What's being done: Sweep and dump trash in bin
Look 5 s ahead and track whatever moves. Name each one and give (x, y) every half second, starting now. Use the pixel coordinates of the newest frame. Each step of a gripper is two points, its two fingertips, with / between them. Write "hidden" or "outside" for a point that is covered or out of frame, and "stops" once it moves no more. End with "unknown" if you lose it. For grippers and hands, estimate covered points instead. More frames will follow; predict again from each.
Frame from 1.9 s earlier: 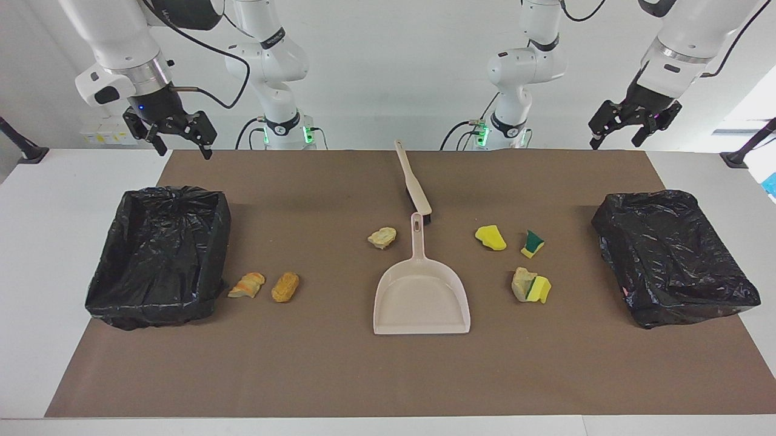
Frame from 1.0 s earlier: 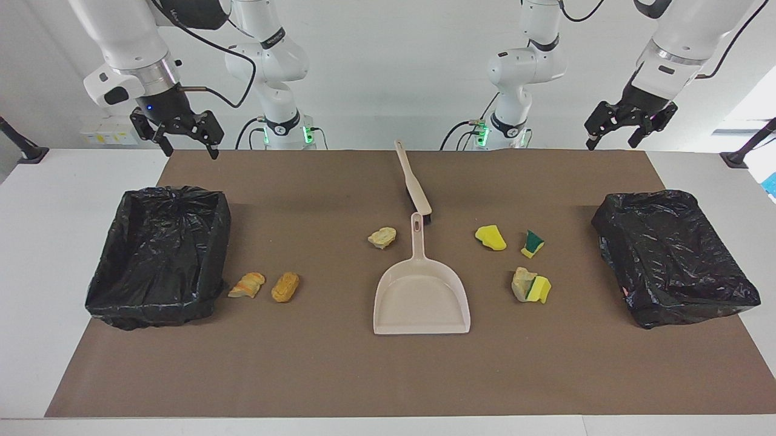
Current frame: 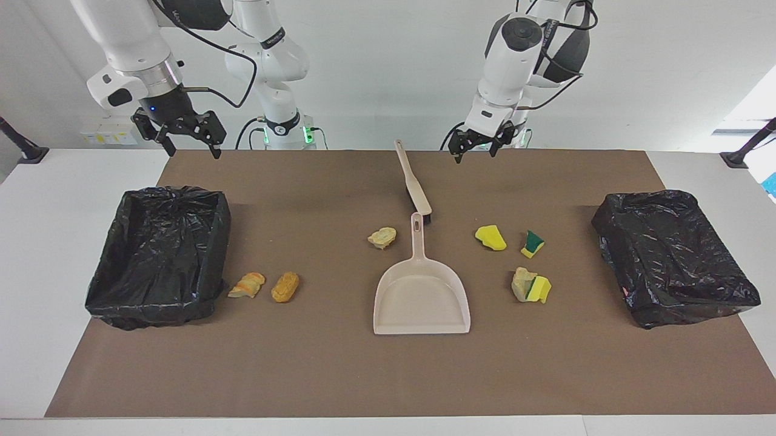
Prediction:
beige hand brush: (415, 187) (415, 187) (415, 187) (415, 187) (423, 187) (460, 190) (527, 205) (584, 249) (580, 281) (541, 275) (561, 259)
robot's left gripper: (459, 162)/(490, 155) (415, 163)/(443, 155) (396, 166)/(422, 158) (392, 161)/(415, 155) (400, 161)/(407, 159) (424, 162)/(432, 159) (512, 159)/(521, 159) (577, 202)/(586, 202) (570, 242)/(579, 242) (536, 233)/(545, 234) (540, 217)/(549, 217)
robot's right gripper: (175, 154)/(217, 156) (183, 153)/(225, 155) (185, 147)/(226, 149) (184, 147)/(224, 150) (217, 172)/(256, 174) (261, 205)/(298, 208) (341, 225)/(375, 228) (376, 231)/(406, 232) (390, 236)/(420, 235) (403, 235)/(431, 233) (404, 240)/(423, 238)

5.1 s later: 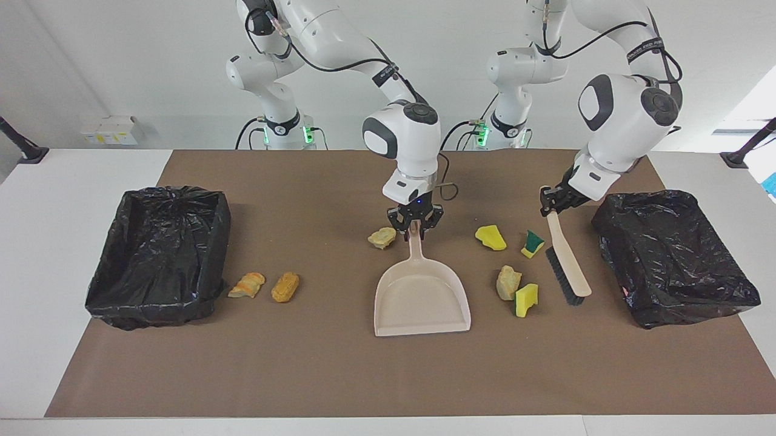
beige dustpan: (421, 292) (408, 290) (394, 285) (388, 274) (388, 263) (393, 251) stops
beige hand brush: (565, 257) (562, 243) (550, 239) (532, 241) (546, 249) (560, 260) (515, 259) (463, 253) (446, 236) (518, 236) (547, 233)
yellow sponge piece: (526, 299) (523, 299) (521, 299) (521, 299) (521, 299) (521, 299) (486, 291) (443, 277) (413, 259) (398, 258) (394, 258)
thick croissant chunk: (508, 282) (507, 281) (507, 281) (507, 281) (507, 281) (507, 281) (477, 271) (440, 258) (414, 249) stops
robot's left gripper: (544, 214)/(553, 214) (544, 204)/(552, 202) (534, 206)/(542, 204) (515, 206)/(524, 205) (547, 202)/(556, 201) (550, 220)/(559, 221) (518, 232)/(527, 234) (466, 218)/(475, 220) (434, 196)/(442, 198) (492, 198)/(500, 197) (538, 198)/(545, 196)
robot's right gripper: (406, 240)/(422, 239) (399, 241)/(410, 239) (356, 235)/(367, 231) (341, 236)/(348, 229) (338, 239)/(341, 229) (344, 239)/(346, 230) stops

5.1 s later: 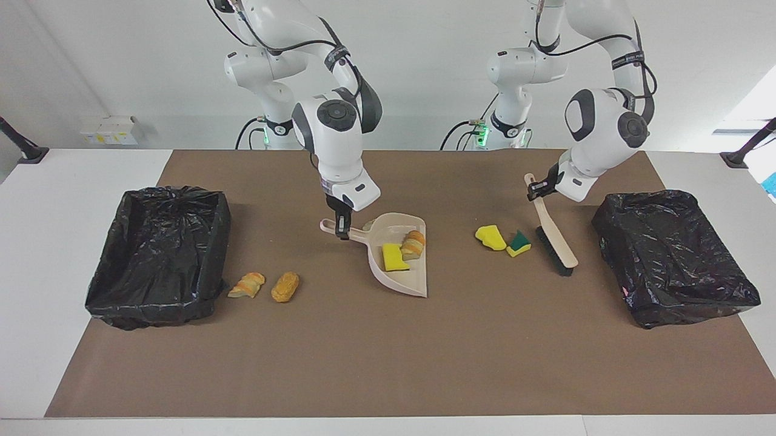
beige dustpan: (393, 251) (405, 247) (423, 245) (428, 243) (429, 243) (433, 243) (436, 243) (410, 238) (352, 248) (302, 244) (245, 232)
beige hand brush: (552, 233) (515, 225) (487, 223) (473, 218) (491, 210) (503, 201) (513, 202) (508, 196) (465, 184) (423, 192) (411, 190)
yellow sponge piece: (490, 237) (483, 237) (461, 230) (444, 224) (447, 229) (451, 230) (456, 228) (432, 223) (377, 234) (328, 228) (272, 217)
green and yellow sponge piece: (518, 245) (501, 245) (473, 241) (452, 239) (459, 245) (463, 246) (468, 246) (444, 242) (385, 254) (334, 251) (271, 242)
yellow sponge piece: (394, 258) (405, 254) (423, 252) (422, 253) (422, 255) (425, 255) (429, 254) (402, 249) (340, 259) (291, 255) (234, 246)
thick croissant chunk: (412, 245) (423, 241) (436, 236) (421, 232) (422, 233) (426, 233) (430, 232) (406, 227) (351, 236) (301, 231) (246, 222)
robot's left gripper: (532, 199)/(539, 197) (495, 194)/(503, 193) (472, 193)/(480, 192) (449, 187)/(458, 187) (477, 173)/(486, 173) (486, 164)/(495, 162) (493, 164)/(502, 163) (491, 159)/(500, 158) (450, 148)/(459, 148) (409, 159)/(417, 159) (397, 160)/(405, 160)
robot's right gripper: (345, 239)/(346, 230) (356, 240)/(356, 230) (372, 243)/(372, 234) (377, 242)/(377, 234) (377, 242)/(377, 233) (382, 243)/(382, 234) (385, 242)/(385, 233) (353, 233)/(355, 223) (290, 238)/(294, 227) (238, 236)/(242, 225) (180, 229)/(185, 218)

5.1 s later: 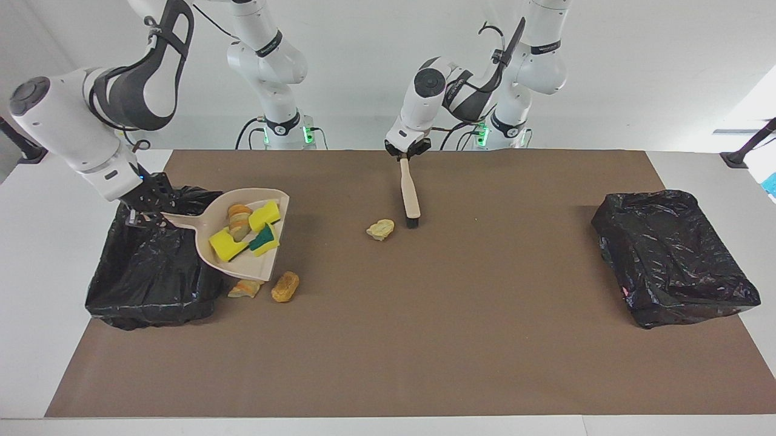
beige dustpan: (238, 230) (168, 218) (128, 219) (116, 217) (104, 213) (114, 208) (161, 211) (224, 222) (271, 240) (328, 256) (386, 280)
yellow sponge piece: (264, 216) (198, 206) (167, 211) (170, 223) (174, 244) (172, 230) stops
green and yellow sponge piece: (263, 241) (191, 230) (157, 236) (162, 236) (180, 236) (183, 249) stops
yellow sponge piece: (227, 245) (155, 230) (117, 231) (123, 238) (150, 257) (156, 262) stops
thick croissant chunk: (239, 220) (171, 210) (138, 212) (145, 219) (161, 235) (157, 242) stops
robot's left gripper: (397, 160)/(405, 159) (395, 161)/(412, 160) (428, 191)/(454, 184) (489, 212)/(516, 204) (553, 194)/(585, 192) (575, 144)/(612, 144) (590, 140)/(628, 138) (584, 140)/(621, 138) (584, 142)/(621, 139) (585, 144)/(623, 141) (588, 155)/(625, 153)
robot's right gripper: (172, 228)/(177, 217) (94, 207)/(100, 197) (46, 200)/(52, 190) (37, 201)/(42, 189) (25, 193)/(29, 181) (15, 171)/(20, 159) (78, 183)/(84, 173) (161, 182)/(170, 173) (228, 183)/(241, 178) (309, 199)/(322, 197) (376, 220)/(388, 219)

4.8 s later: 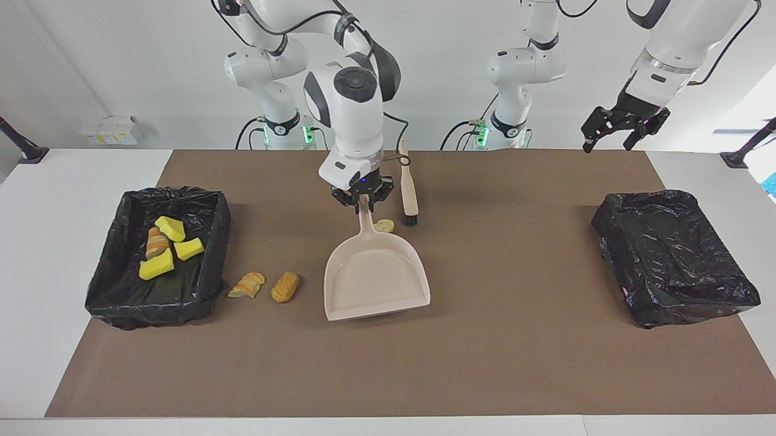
beige dustpan: (375, 270) (411, 302) (415, 311) (415, 311) (415, 311) (415, 311) (415, 311) (415, 311) (436, 311) (468, 307) (480, 272)
beige hand brush: (409, 188) hidden hidden (409, 188) (409, 188) (409, 188) (409, 188) (409, 188) (397, 189) (374, 191) (324, 211)
robot's left gripper: (589, 151)/(627, 148) (582, 162)/(620, 160) (579, 171)/(617, 170) (564, 201)/(602, 200) (501, 225)/(538, 225) (426, 243)/(462, 243) (402, 245)/(435, 246) (404, 250)/(426, 251) (417, 254)/(429, 255) (480, 246)/(493, 250) (527, 217)/(538, 225)
robot's right gripper: (361, 213)/(373, 212) (401, 246)/(412, 245) (404, 252)/(432, 252) (405, 204)/(440, 204) (393, 174)/(425, 174) (394, 160)/(423, 160) (393, 162)/(418, 163) (397, 164)/(413, 165) (405, 167)/(413, 167) (378, 163)/(387, 164) (330, 175)/(340, 176)

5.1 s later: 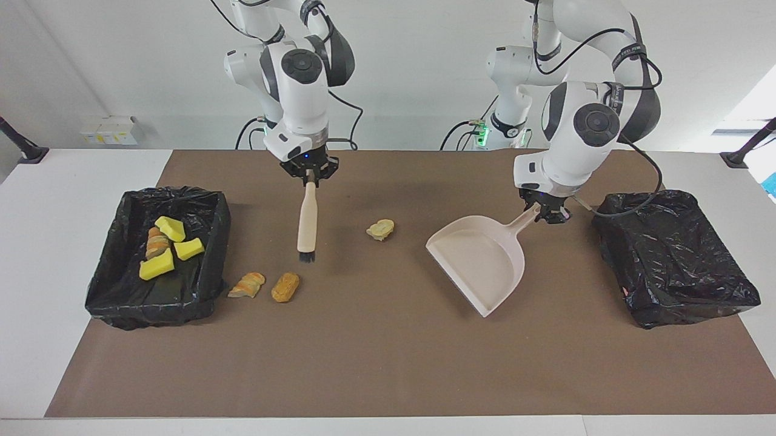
beige dustpan: (481, 259) (458, 230) (442, 226) (438, 229) (436, 228) (433, 230) (430, 234) (427, 234) (430, 238) (450, 249) (478, 253)
beige hand brush: (308, 218) (252, 245) (238, 267) (276, 269) (317, 260) (320, 260) (334, 260) (389, 237) (411, 215) (394, 198) (398, 177)
pale bread piece: (381, 229) (381, 229) (381, 229) (381, 229) (381, 229) (381, 230) (382, 230) (402, 223) (436, 221) (452, 231) (475, 235)
striped croissant piece: (247, 286) (247, 286) (249, 286) (275, 283) (324, 275) (344, 271) (358, 263) (398, 242) (424, 233) (437, 243) (461, 249)
golden oval nugget: (285, 287) (285, 287) (285, 287) (303, 285) (348, 279) (372, 276) (381, 270) (417, 252) (452, 243) (471, 253) (500, 257)
robot's left gripper: (529, 212)/(538, 220) (503, 192)/(508, 201) (491, 192)/(497, 200) (483, 191)/(490, 198) (483, 191)/(490, 198) (477, 190)/(484, 198) (469, 191)/(477, 198) (467, 192)/(475, 198) (467, 193)/(475, 200) (479, 202)/(488, 208) (523, 192)/(534, 197)
robot's right gripper: (309, 184)/(318, 185) (241, 212)/(252, 213) (232, 237)/(242, 237) (271, 237)/(281, 237) (314, 228)/(323, 226) (288, 231)/(298, 229) (311, 236)/(319, 232) (360, 215)/(367, 210) (387, 193)/(394, 188) (367, 170)/(375, 167) (395, 147)/(403, 146)

